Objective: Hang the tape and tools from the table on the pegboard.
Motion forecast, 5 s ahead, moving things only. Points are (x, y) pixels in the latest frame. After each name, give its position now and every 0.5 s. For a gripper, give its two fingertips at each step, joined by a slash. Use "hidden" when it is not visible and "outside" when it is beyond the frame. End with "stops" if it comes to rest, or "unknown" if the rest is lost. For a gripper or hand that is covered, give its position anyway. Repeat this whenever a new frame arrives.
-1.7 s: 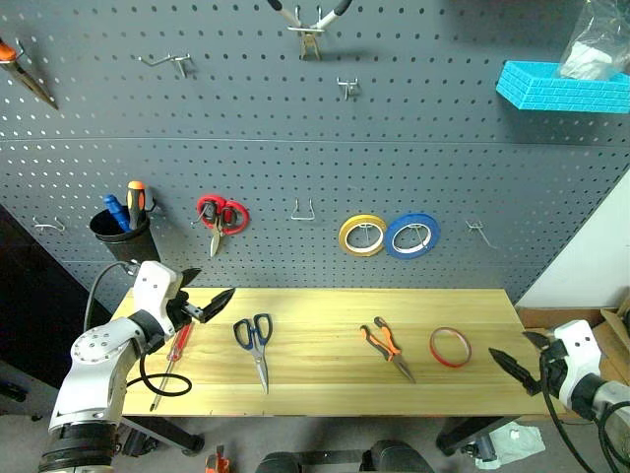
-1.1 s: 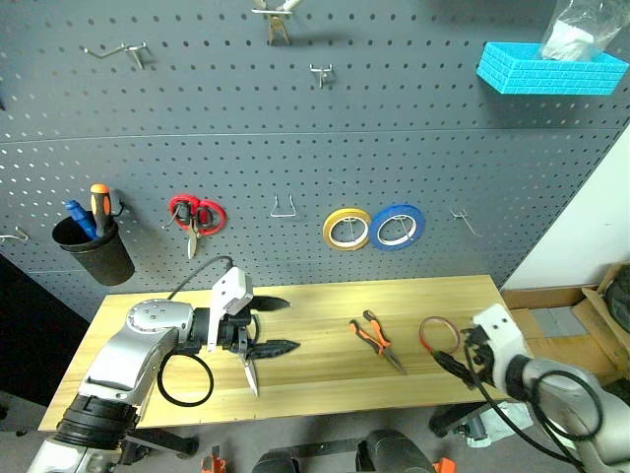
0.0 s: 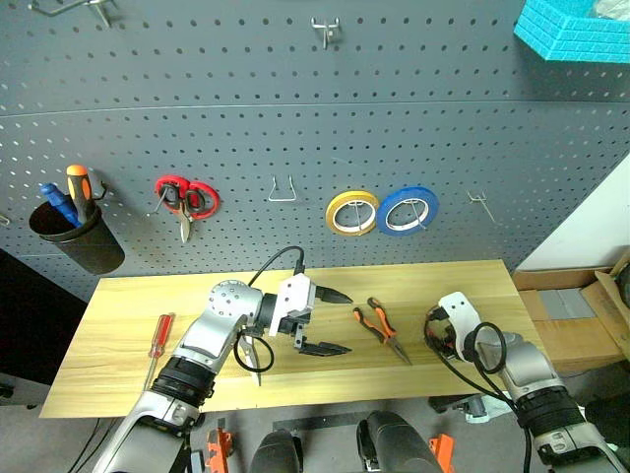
red tape roll: (445, 328) (469, 288) (500, 239) (517, 205) (499, 212) (483, 207) (486, 205) (491, 201) (493, 199) stops
orange and black pliers: (381, 328) (382, 327) (382, 325) (383, 324) (383, 324) (383, 323) (384, 321) (386, 318) (381, 304) (369, 274) (357, 243)
blue-handled scissors: (248, 337) (249, 336) (250, 334) (250, 333) (250, 333) (248, 332) (248, 328) (247, 324) (246, 321) stops
red-handled screwdriver: (156, 355) (156, 353) (156, 351) (156, 350) (156, 350) (154, 350) (153, 346) (152, 342) stops
left gripper: (353, 302)/(352, 350) (352, 297)/(350, 345) (354, 290)/(351, 340) (354, 287)/(351, 337) (350, 287)/(347, 337) (327, 284)/(325, 332) (294, 290)/(292, 337) (295, 291)/(291, 338) (294, 286)/(293, 334) (282, 276)/(288, 322) (270, 267)/(282, 311)
right gripper: (429, 338)/(433, 314) (447, 301)/(452, 286) (470, 258)/(477, 249) (484, 223)/(494, 218) (470, 225)/(481, 223) (444, 242)/(483, 239) (387, 308)/(406, 290) (371, 323)/(386, 301) (366, 311)/(382, 291) (357, 282)/(376, 267) (348, 252)/(369, 243)

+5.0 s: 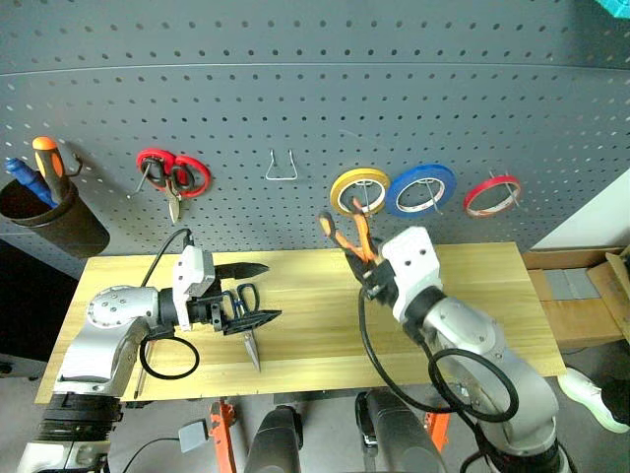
orange and black pliers: (357, 243) (316, 133) (269, 81) (252, 84) (253, 95) (262, 106) (273, 127) (285, 148) (308, 159) (315, 172) (317, 174)
left gripper: (270, 267)/(282, 311) (245, 234)/(271, 270) (240, 226)/(269, 262) (246, 220)/(274, 257) (249, 212)/(275, 251) (250, 209)/(276, 250) (251, 211)/(278, 250) (253, 212)/(280, 251) (254, 213)/(283, 251) (257, 218)/(286, 254) (241, 279)/(275, 303)
right gripper: (348, 252)/(369, 243) (304, 153)/(332, 138) (256, 105)/(286, 89) (240, 104)/(271, 90) (242, 114)/(273, 98) (249, 127)/(283, 106) (256, 146)/(294, 124) (264, 166)/(304, 141) (280, 170)/(331, 133) (333, 232)/(367, 191) (363, 313)/(380, 266)

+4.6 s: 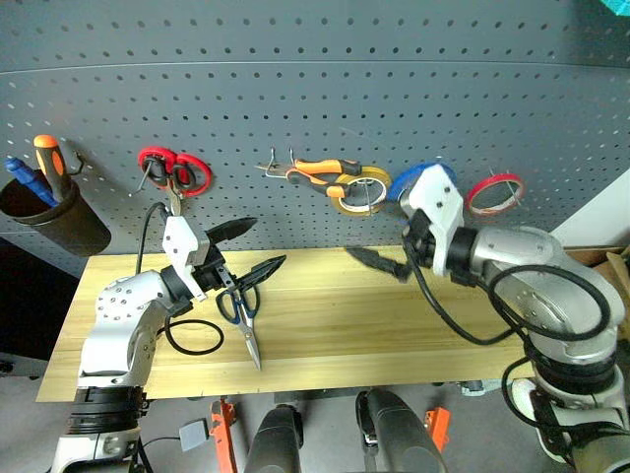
red tape roll: (494, 194) (496, 195) (508, 194) (517, 193) (520, 194) (521, 194) (521, 194) (526, 195) stops
orange and black pliers: (315, 174) (317, 174) (324, 170) (332, 166) (335, 166) (336, 166) (336, 166) (339, 165) (336, 165) (343, 165) (342, 165)
blue-handled scissors: (242, 316) (244, 315) (247, 310) (250, 306) (252, 306) (235, 305) (222, 297) (219, 283) (228, 217) (182, 191) (189, 200)
red-handled screwdriver: (152, 337) (154, 335) (156, 328) (159, 322) (160, 321) (160, 320) (160, 320) (162, 318) (159, 320) (165, 316) (165, 316)
left gripper: (258, 219)/(286, 255) (236, 295)/(273, 315) (221, 311)/(264, 326) (216, 320)/(262, 330) (230, 316)/(273, 317) (228, 319)/(245, 320) (219, 310)/(228, 311) (211, 302)/(220, 304) (219, 238)/(229, 243) (187, 219)/(196, 224) (193, 227)/(202, 231)
right gripper: (345, 247)/(374, 206) (368, 329)/(382, 281) (357, 337)/(365, 287) (347, 348)/(352, 295) (345, 358)/(350, 305) (346, 353)/(352, 299) (348, 346)/(352, 293) (354, 295)/(367, 244) (358, 284)/(372, 229) stops

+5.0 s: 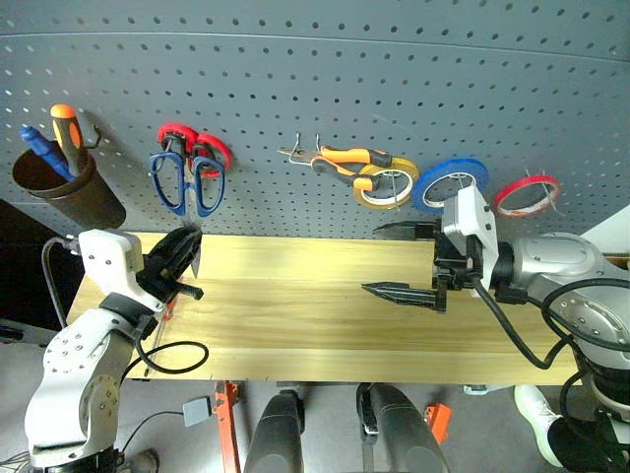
blue-handled scissors: (189, 200) (180, 174) (182, 174) (187, 175) (187, 173) (191, 173) (191, 171) (189, 171) (192, 171) (188, 171) (185, 171)
red-handled screwdriver: (165, 316) (162, 318) (162, 318) (154, 318) (151, 314) (153, 315) (153, 315) (150, 314) (146, 314) (122, 296) (97, 278)
left gripper: (193, 227)/(202, 231) (175, 242)/(222, 252) (156, 277)/(207, 285) (144, 287)/(201, 292) (132, 283)/(192, 288) (120, 312)/(174, 309) (118, 325)/(157, 301) (119, 327)/(152, 304) (126, 316)/(154, 293) (108, 289)/(131, 274) (90, 261)/(108, 255)
right gripper: (361, 286)/(372, 232) (357, 281)/(370, 228) (343, 298)/(355, 247) (334, 304)/(348, 255) (339, 309)/(353, 261) (342, 311)/(355, 262) (343, 312)/(355, 262) (346, 312)/(358, 263) (348, 314)/(359, 266) (347, 303)/(358, 252) (347, 292)/(356, 238)

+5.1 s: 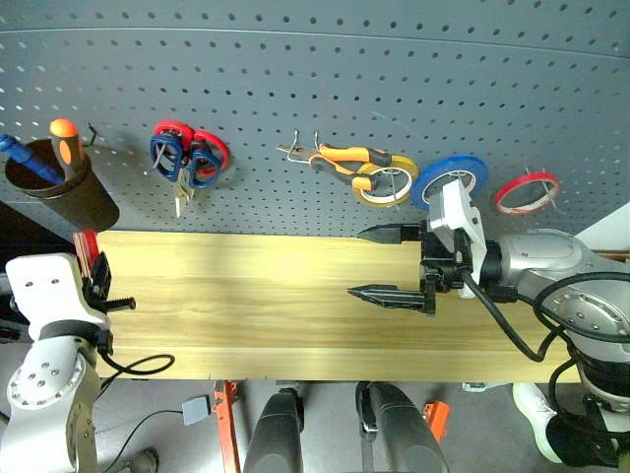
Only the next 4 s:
red tape roll: (527, 193) (534, 197) (534, 197) (543, 201) (544, 201) (540, 200) (530, 203) (515, 210) (502, 218)
orange and black pliers: (341, 163) (349, 163) (349, 163) (359, 163) (359, 163) (356, 163) (351, 168) (346, 177) (344, 185)
blue-handled scissors: (184, 170) (205, 165) (201, 166) (209, 163) (210, 163) (206, 163) (207, 169) (214, 180) (223, 189)
red-handled screwdriver: (93, 274) (157, 158) (77, 84) (22, 73) (54, 79) (86, 124) (97, 151) (115, 163) (134, 175)
left gripper: (87, 255)/(103, 251) (144, 125)/(178, 136) (49, 44)/(93, 54) (0, 25)/(22, 22) (32, 41)/(61, 41) (26, 65)/(93, 74) (49, 74)/(136, 94) (122, 146)/(193, 165) (181, 238)/(233, 248)
right gripper: (346, 290)/(355, 236) (344, 294)/(349, 236) (348, 296)/(351, 236) (348, 290)/(351, 229) (347, 288)/(351, 229) (348, 287)/(354, 229) (356, 280)/(365, 227) (369, 281)/(387, 236) (381, 290)/(407, 252)

